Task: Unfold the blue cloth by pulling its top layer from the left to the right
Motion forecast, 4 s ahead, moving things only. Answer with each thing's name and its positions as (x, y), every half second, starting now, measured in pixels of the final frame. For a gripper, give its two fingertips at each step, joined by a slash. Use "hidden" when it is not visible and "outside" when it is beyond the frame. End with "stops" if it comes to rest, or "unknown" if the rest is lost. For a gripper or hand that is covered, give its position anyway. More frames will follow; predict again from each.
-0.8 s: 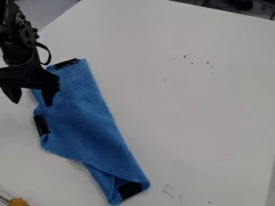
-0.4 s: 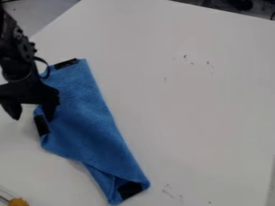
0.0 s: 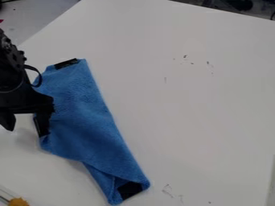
blue cloth with black tape: (84, 128) (83, 128) (81, 127) (81, 127) (85, 124) (92, 120) (102, 123) (110, 124) (114, 123)
black robot gripper: (11, 131)/(44, 132) (19, 129)/(41, 130) (27, 126)/(39, 127) (38, 122)/(42, 123) (87, 108)/(92, 108) (128, 104)/(132, 104) (152, 104)/(156, 105) (166, 104)/(170, 105) (171, 104)/(182, 103)

